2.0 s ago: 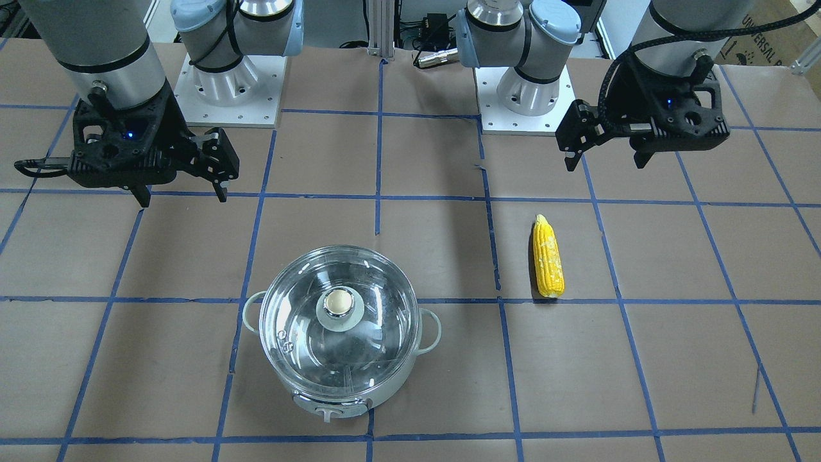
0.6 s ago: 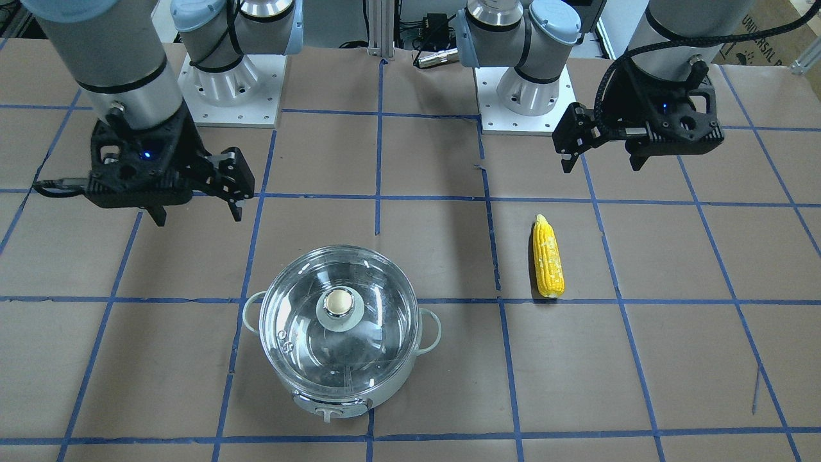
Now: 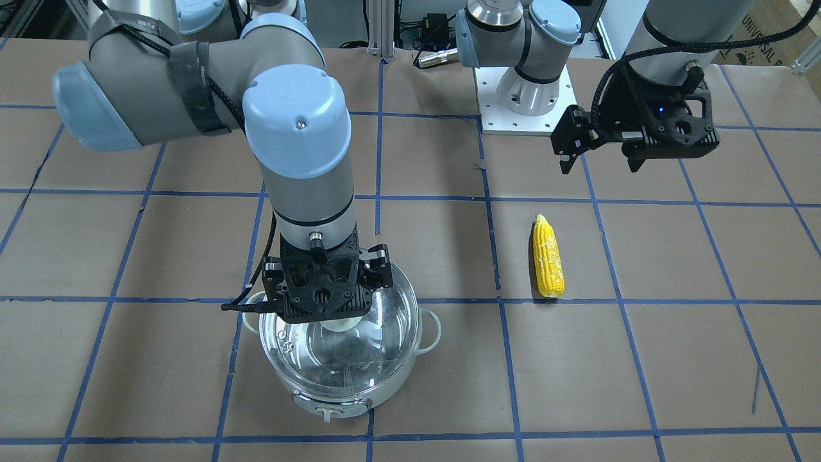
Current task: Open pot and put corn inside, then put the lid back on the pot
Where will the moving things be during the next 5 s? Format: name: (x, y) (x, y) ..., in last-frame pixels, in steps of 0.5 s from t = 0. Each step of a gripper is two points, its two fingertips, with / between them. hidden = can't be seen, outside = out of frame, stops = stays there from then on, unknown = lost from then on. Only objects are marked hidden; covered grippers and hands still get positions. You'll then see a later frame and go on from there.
glass pot lid: (339, 320) (339, 320) (339, 320) (339, 320) (339, 320) (330, 317) (280, 313) (102, 306) (51, 309) (32, 315) (13, 320)
yellow corn cob: (548, 258) (548, 258) (548, 258) (548, 258) (548, 258) (548, 258) (548, 258) (548, 258) (536, 263) (521, 268) (507, 274)
robot's left gripper: (629, 168)/(566, 170) (629, 168)/(566, 171) (618, 173)/(558, 174) (613, 186)/(556, 185) (616, 199)/(561, 197) (611, 222)/(559, 220) (591, 242)/(543, 237) (573, 272)/(529, 266) (562, 277)/(534, 274) (550, 283)/(535, 282) (506, 303)/(491, 303)
robot's right gripper: (365, 301)/(302, 308) (368, 310)/(311, 317) (366, 310)/(313, 317) (363, 312)/(317, 318) (355, 314)/(325, 319) (352, 314)/(320, 319) (301, 289)/(264, 295) (113, 290)/(65, 295) (8, 309)/outside (6, 315)/outside (8, 315)/outside

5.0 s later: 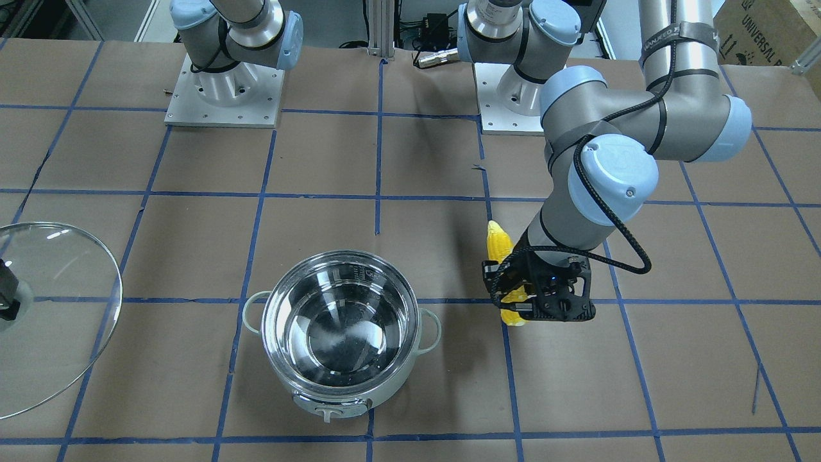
glass pot lid: (12, 321) (14, 322) (22, 323) (47, 322) (71, 321) (124, 316) (221, 304) (278, 305) (314, 312) (339, 317) (342, 318)
yellow corn cob: (505, 275) hidden hidden hidden hidden (350, 335) stops
robot's left gripper: (500, 306)/(484, 306) (409, 332)/(392, 330) (373, 357)/(356, 355) (379, 348)/(335, 342) (409, 340)/(348, 333) (505, 288)/(441, 288) (575, 221)/(513, 224) (601, 194)/(537, 194) (607, 188)/(542, 189) (619, 183)/(555, 185) (623, 185)/(559, 187)
robot's right gripper: (9, 315)/outside (12, 316)/outside (16, 317)/outside (17, 317)/outside (46, 316)/(0, 320) (125, 312)/(80, 314) (224, 298)/(183, 299) (323, 296)/(287, 298) (347, 304)/(315, 305) (357, 307)/(325, 308) (363, 312)/(332, 313)

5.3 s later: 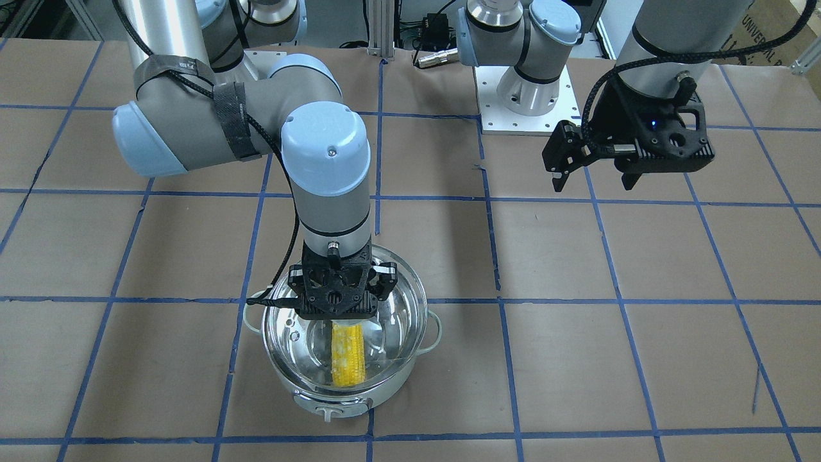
robot's right gripper: (363, 312)/(332, 313) (360, 313)/(329, 314) (356, 315)/(325, 316) (356, 316)/(324, 317) (365, 314)/(307, 315) (325, 323)/(260, 325) (239, 295)/(165, 301) (237, 216)/(164, 223) (243, 174)/(173, 181) (243, 181)/(175, 191) (234, 198)/(163, 208)

